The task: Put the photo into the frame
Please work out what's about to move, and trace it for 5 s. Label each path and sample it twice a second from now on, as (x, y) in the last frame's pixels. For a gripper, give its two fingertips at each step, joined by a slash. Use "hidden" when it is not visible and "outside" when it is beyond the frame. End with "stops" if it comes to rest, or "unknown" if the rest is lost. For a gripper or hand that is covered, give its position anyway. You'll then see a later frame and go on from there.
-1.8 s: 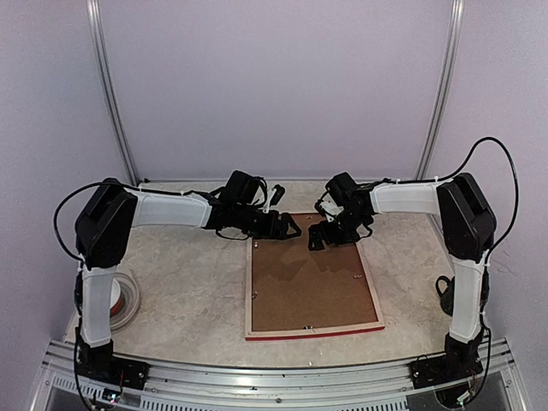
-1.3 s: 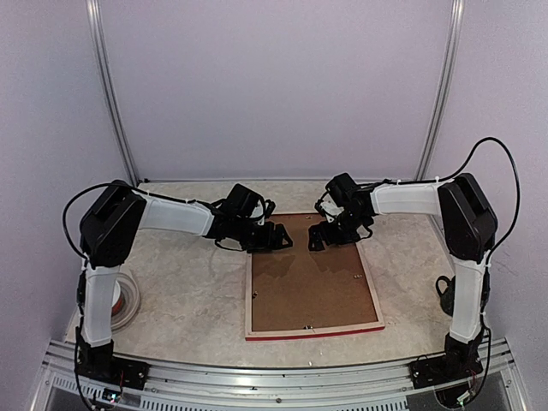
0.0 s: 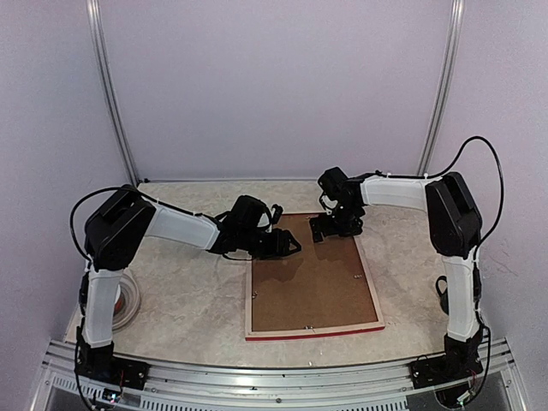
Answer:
robot's right gripper: (315, 240)/(343, 236) (316, 236)/(344, 231) (318, 232)/(346, 227) (315, 236)/(343, 229) (321, 228)/(350, 219) (338, 225)/(366, 212) (346, 232)/(373, 220) (346, 228)/(373, 216) (349, 226)/(376, 216) (348, 229)/(375, 217) (349, 232)/(375, 218)

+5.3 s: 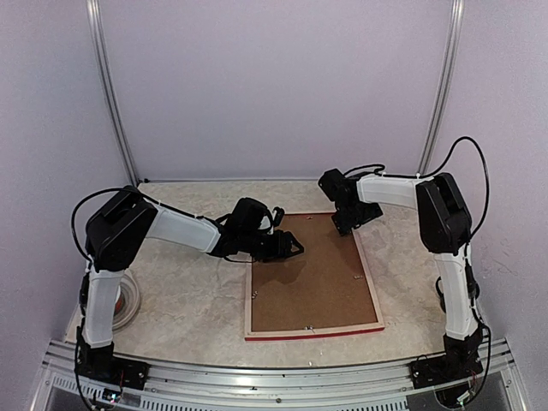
robot's left gripper: (288, 255)/(303, 251) (289, 255)/(303, 251) (290, 255)/(303, 251) (291, 255)/(303, 250) (292, 255)/(305, 252) (302, 265)/(316, 262) (313, 273)/(327, 271) stops
robot's right gripper: (349, 230)/(374, 216) (347, 223)/(373, 208) (350, 230)/(375, 215) (350, 232)/(376, 217) (348, 246)/(377, 230) (354, 275)/(386, 258) (364, 285)/(395, 268) (361, 277)/(392, 262) (359, 274)/(389, 260) stops

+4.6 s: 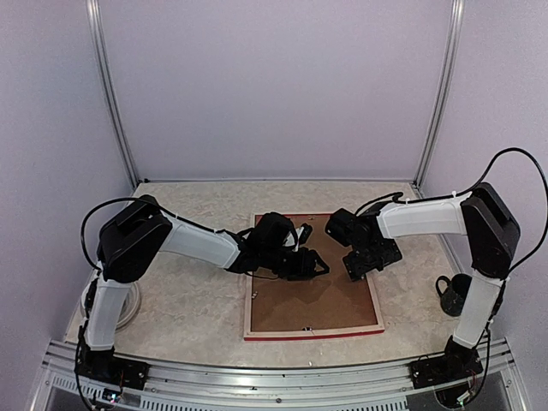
robot's left gripper: (315, 274)/(328, 271) (315, 274)/(328, 271) (315, 274)/(328, 271) (315, 274)/(328, 271) (316, 274)/(329, 271) (317, 273)/(329, 271) (317, 273)/(329, 270) (317, 273)/(330, 270) (310, 268)/(324, 264) (288, 225)/(309, 219) (279, 227)/(304, 221)
robot's right gripper: (361, 272)/(391, 258) (357, 269)/(387, 255) (361, 266)/(391, 252) (363, 270)/(393, 255) (363, 272)/(393, 257) (362, 273)/(391, 256) (364, 274)/(393, 258) (368, 282)/(397, 263) (353, 262)/(385, 249) (337, 233)/(369, 230) (322, 208)/(352, 205)

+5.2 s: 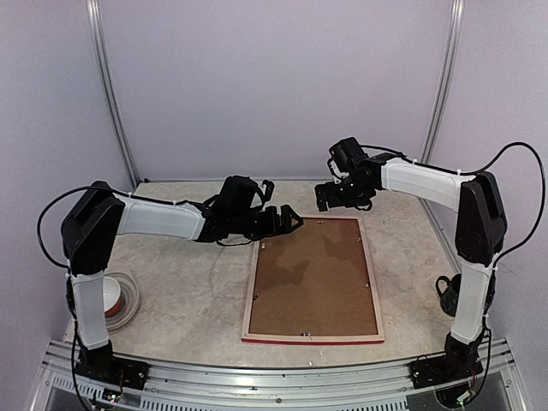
robot's left gripper: (277, 229)/(302, 223) (265, 234)/(291, 227) (263, 232)/(288, 224) (263, 235)/(288, 227) (262, 232)/(288, 224) (265, 222)/(291, 214) (263, 232)/(288, 225) (260, 239)/(284, 231) (262, 244)/(285, 236) (267, 246)/(289, 238) (267, 248)/(290, 240)
robot's right gripper: (319, 204)/(349, 201) (315, 195)/(344, 190) (316, 203)/(344, 197) (316, 203)/(344, 196) (317, 205)/(345, 197) (323, 202)/(351, 195) (324, 206)/(352, 199) (328, 218)/(355, 209) (331, 220)/(358, 211) (329, 208)/(356, 200) (328, 221)/(354, 212)

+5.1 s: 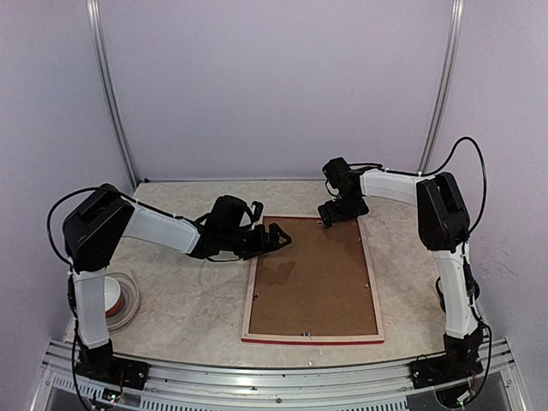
robot's left gripper: (268, 249)/(290, 241) (271, 251)/(294, 243) (276, 252)/(299, 244) (282, 252)/(304, 246) (283, 251)/(305, 245) (272, 218)/(297, 210) (242, 228)/(267, 219) (230, 236)/(253, 224) (221, 241)/(240, 225) (229, 247)/(244, 229) (238, 258)/(253, 241)
robot's right gripper: (327, 223)/(353, 214) (322, 224)/(348, 214) (319, 223)/(346, 213) (320, 221)/(347, 212) (319, 221)/(346, 214) (311, 201)/(341, 192) (281, 228)/(310, 212) (269, 244)/(296, 227) (268, 245)/(293, 229) (264, 246)/(289, 230) (263, 246)/(289, 230)

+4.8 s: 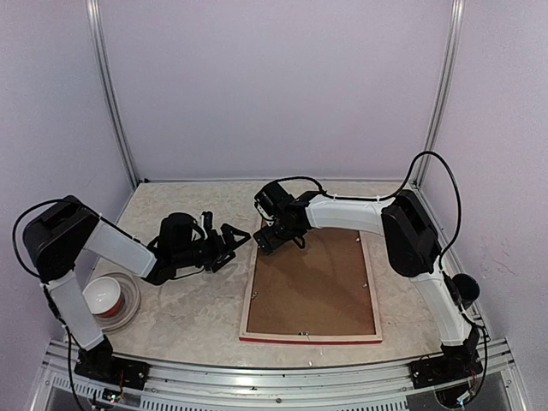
robot's left gripper: (234, 254)/(249, 236) (241, 259)/(256, 242) (245, 256)/(256, 238) (246, 262)/(256, 243) (245, 262)/(256, 243) (246, 262)/(256, 242) (246, 262)/(256, 242) (246, 263)/(256, 243) (246, 264)/(255, 245) (249, 265)/(256, 245) (253, 266)/(259, 246)

